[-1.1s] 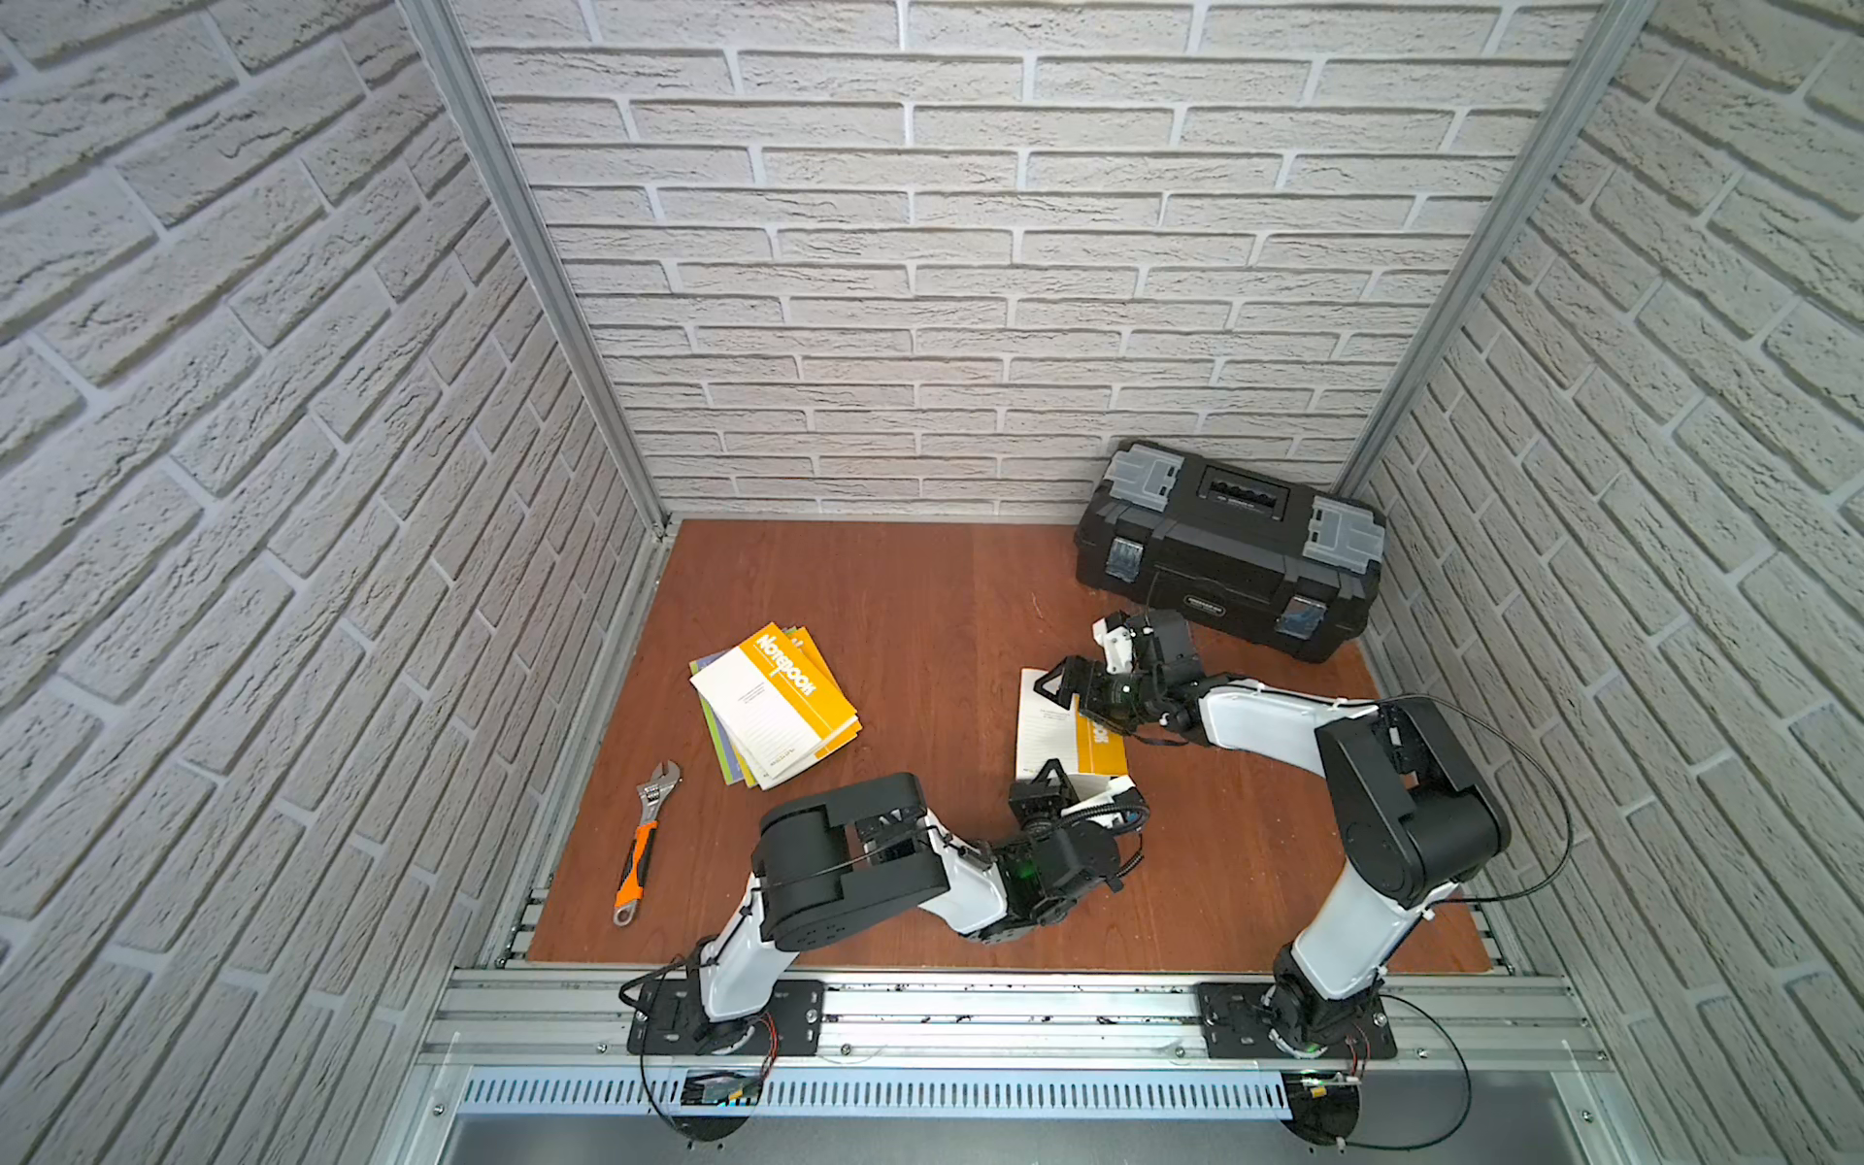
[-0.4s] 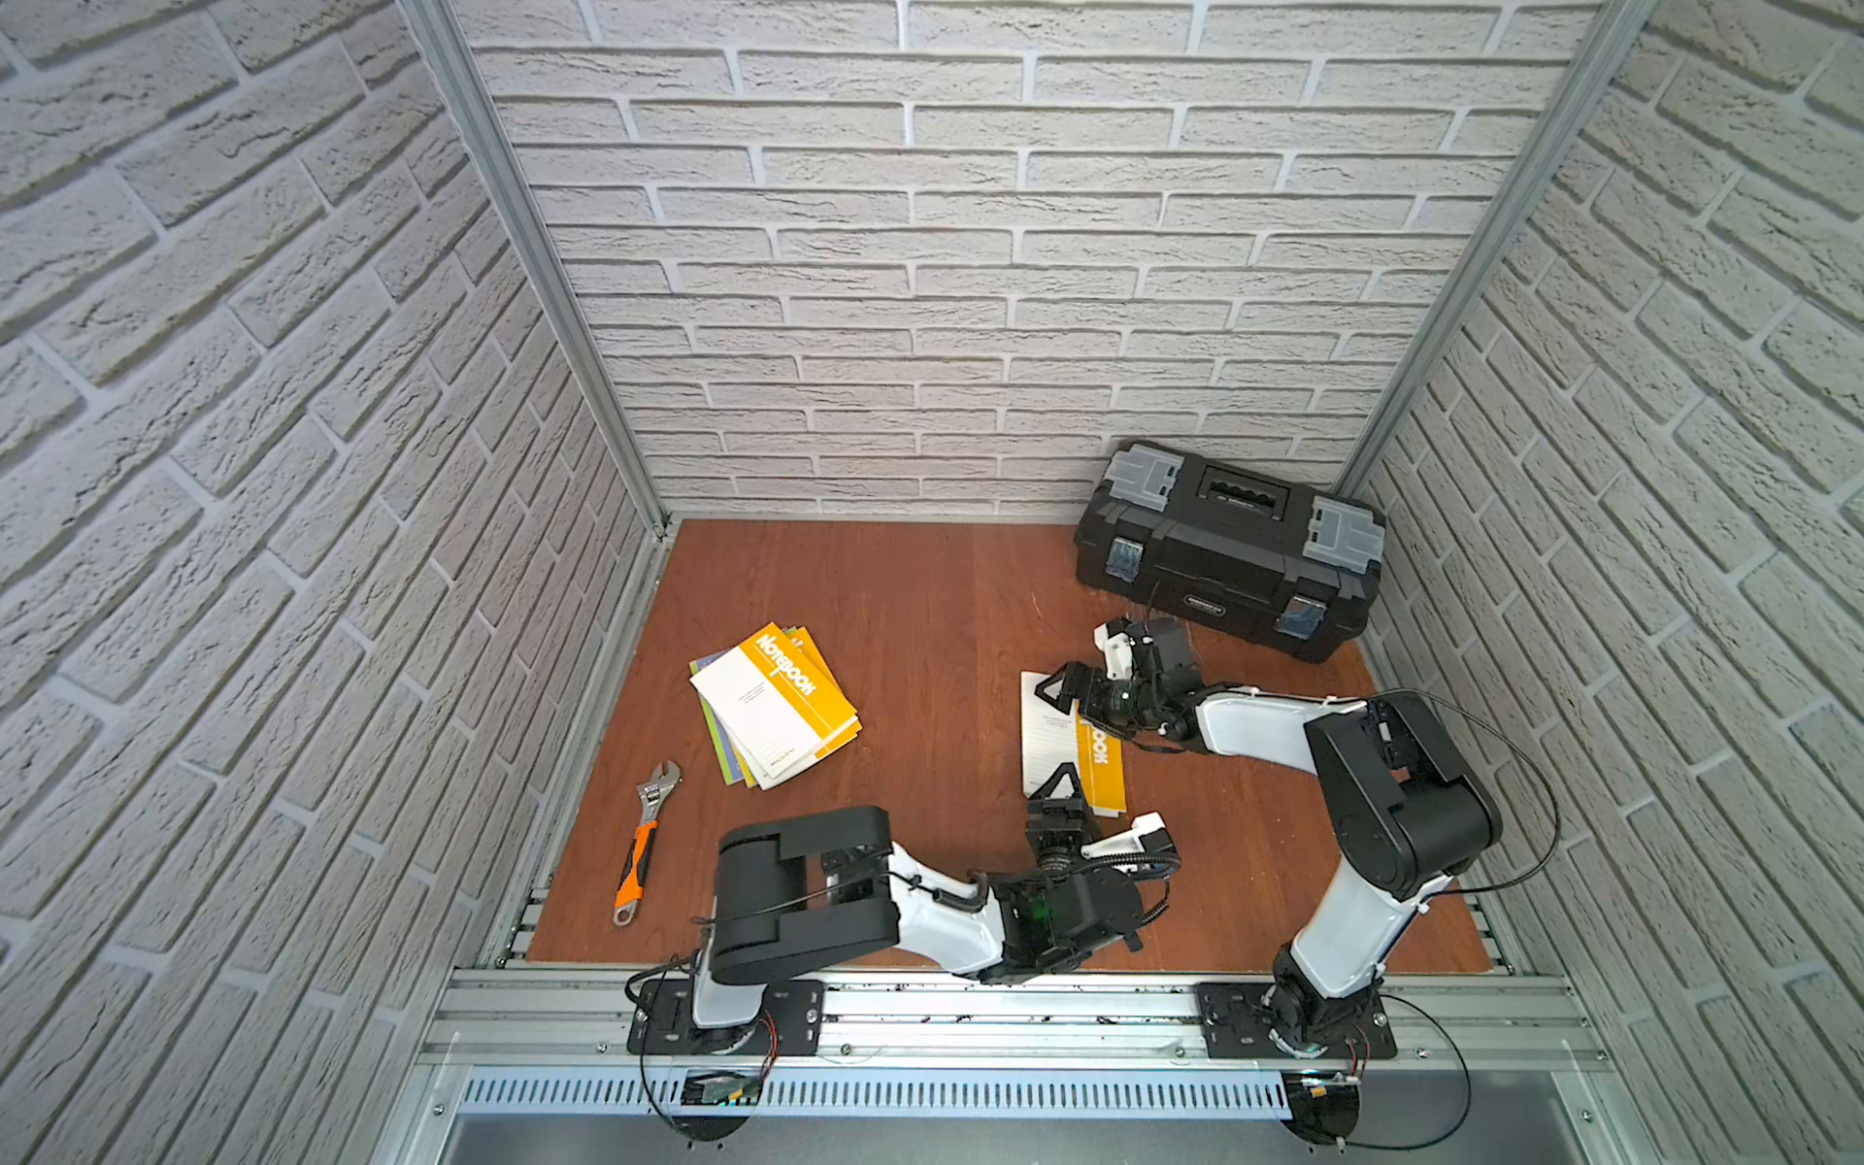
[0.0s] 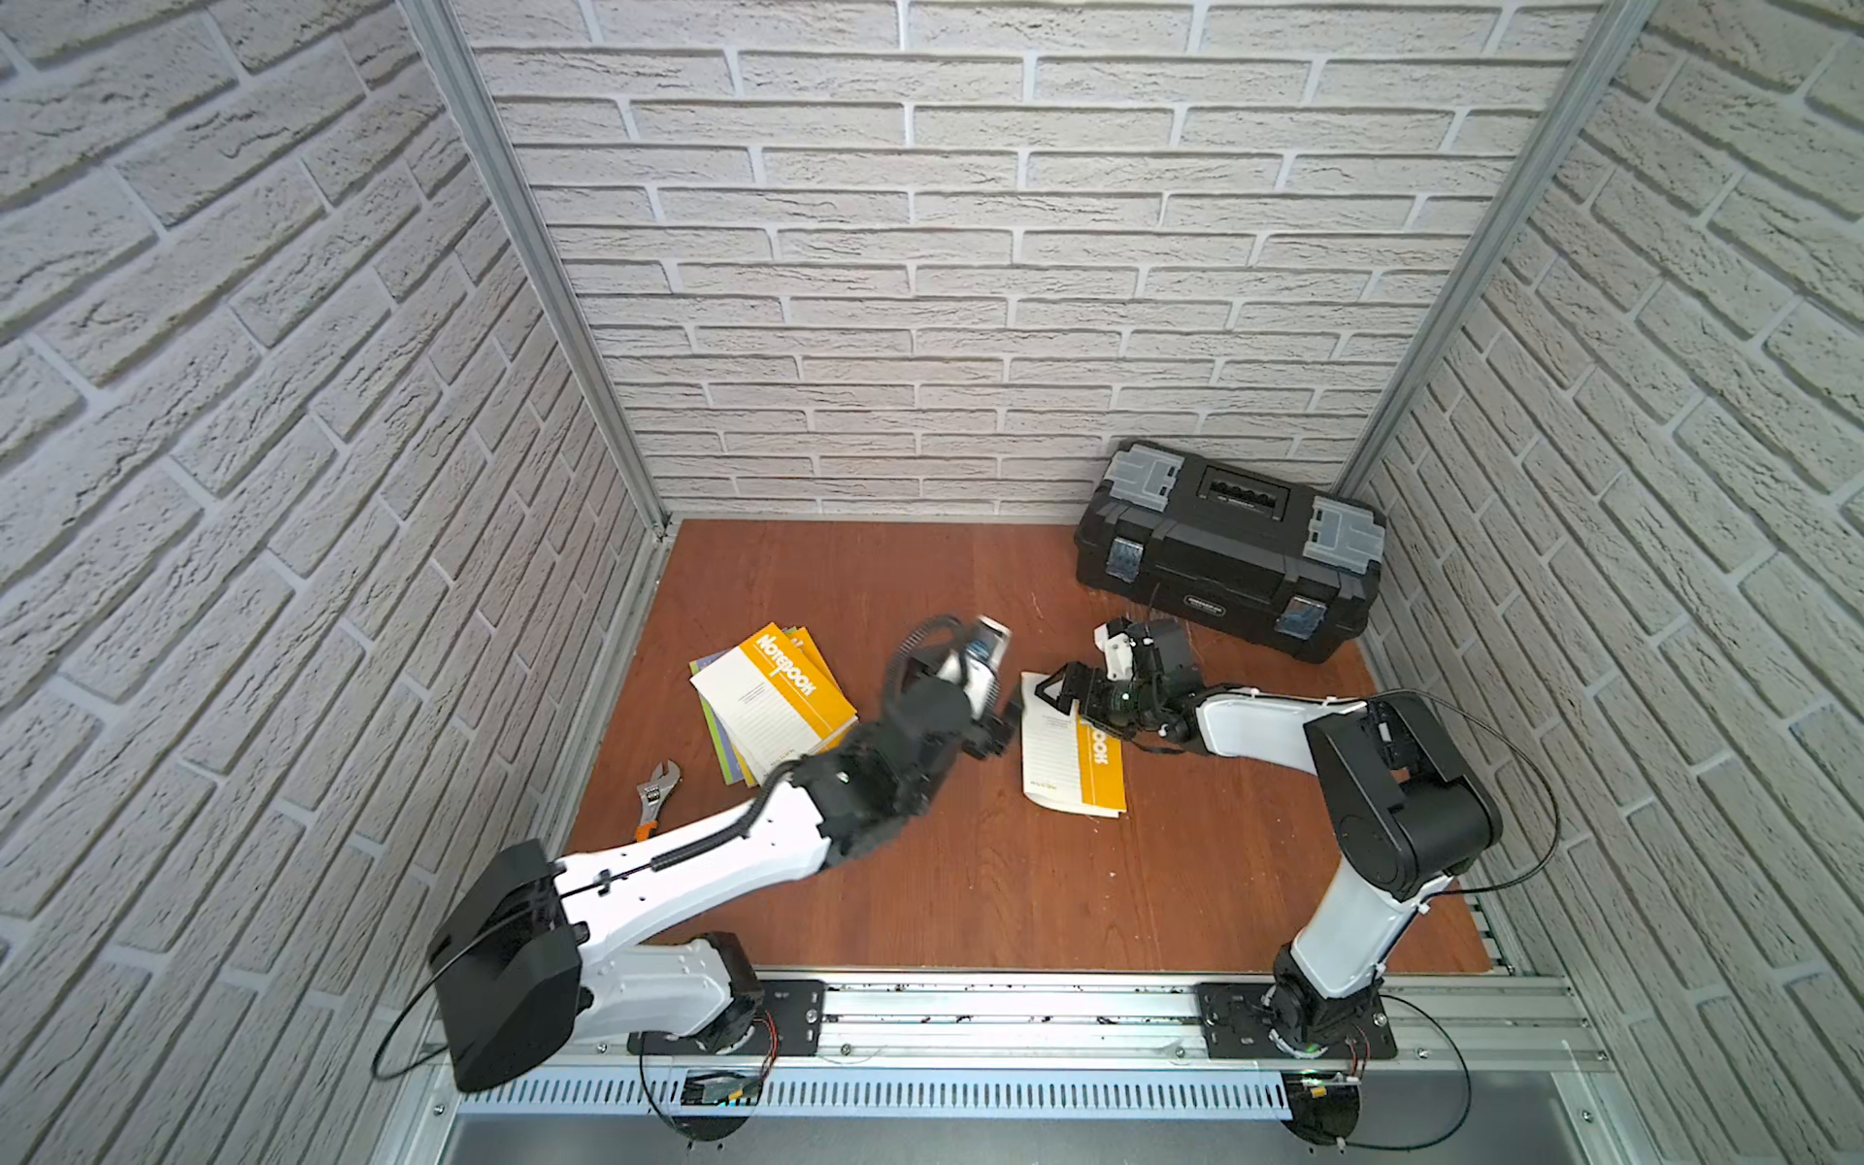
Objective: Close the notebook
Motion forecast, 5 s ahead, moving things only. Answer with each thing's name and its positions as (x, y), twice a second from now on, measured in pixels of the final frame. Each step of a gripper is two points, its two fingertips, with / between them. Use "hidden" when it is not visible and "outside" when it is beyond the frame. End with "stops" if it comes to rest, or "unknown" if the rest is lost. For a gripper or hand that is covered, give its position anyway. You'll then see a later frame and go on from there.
white and orange notebook: (1072, 746) (1072, 746) (1072, 746) (1072, 746) (1074, 740) (1078, 731) (1025, 700) (887, 639) (825, 646) (783, 670) (780, 689)
robot's left gripper: (960, 649)/(1022, 684) (960, 733)/(994, 721) (988, 751)/(1011, 732) (1022, 742)/(1040, 727) (1037, 744)/(1045, 737) (1050, 741)/(1052, 739) (1023, 673)/(1025, 672) (863, 626)/(865, 624) (777, 662)/(779, 660) (760, 679)/(761, 676) (748, 710)/(750, 706)
robot's right gripper: (1037, 690)/(1078, 709) (1037, 690)/(1078, 709) (1037, 691)/(1078, 709) (1037, 691)/(1077, 709) (1037, 691)/(1077, 709) (1048, 669)/(1091, 685) (1074, 643)/(1118, 654) (1070, 680)/(1113, 693) (1068, 704)/(1110, 717) stops

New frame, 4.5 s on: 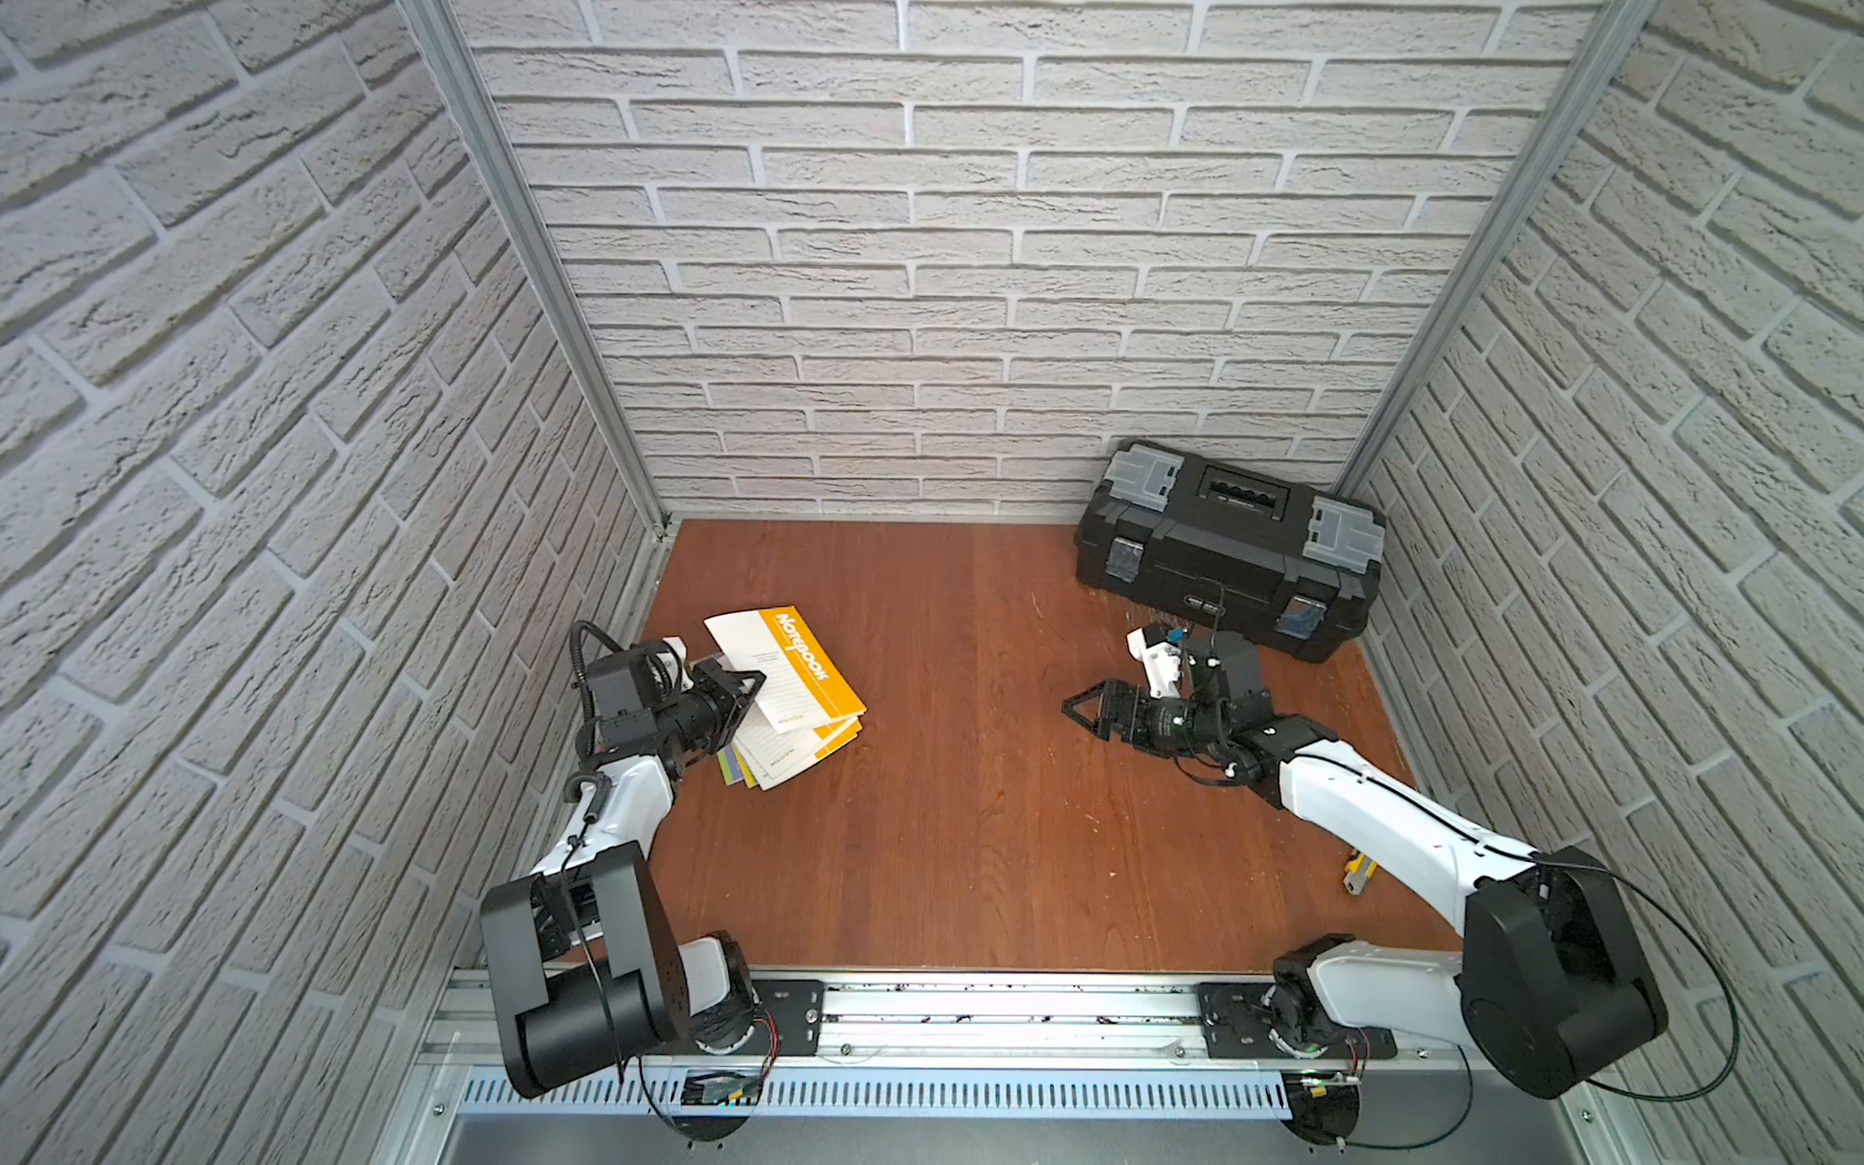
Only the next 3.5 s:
robot's left gripper: (760, 679)/(761, 676) (748, 710)/(750, 706) (722, 756)/(745, 724) (683, 708)/(738, 663) (683, 716)/(753, 689) (688, 732)/(761, 719) (705, 700)/(773, 692) (714, 678)/(781, 674)
robot's right gripper: (1064, 706)/(1105, 721) (1063, 709)/(1104, 724) (1063, 711)/(1103, 726) (1064, 720)/(1108, 733) (1116, 719)/(1179, 717) (1209, 719)/(1290, 724) (1190, 710)/(1265, 708) (1184, 671)/(1256, 669)

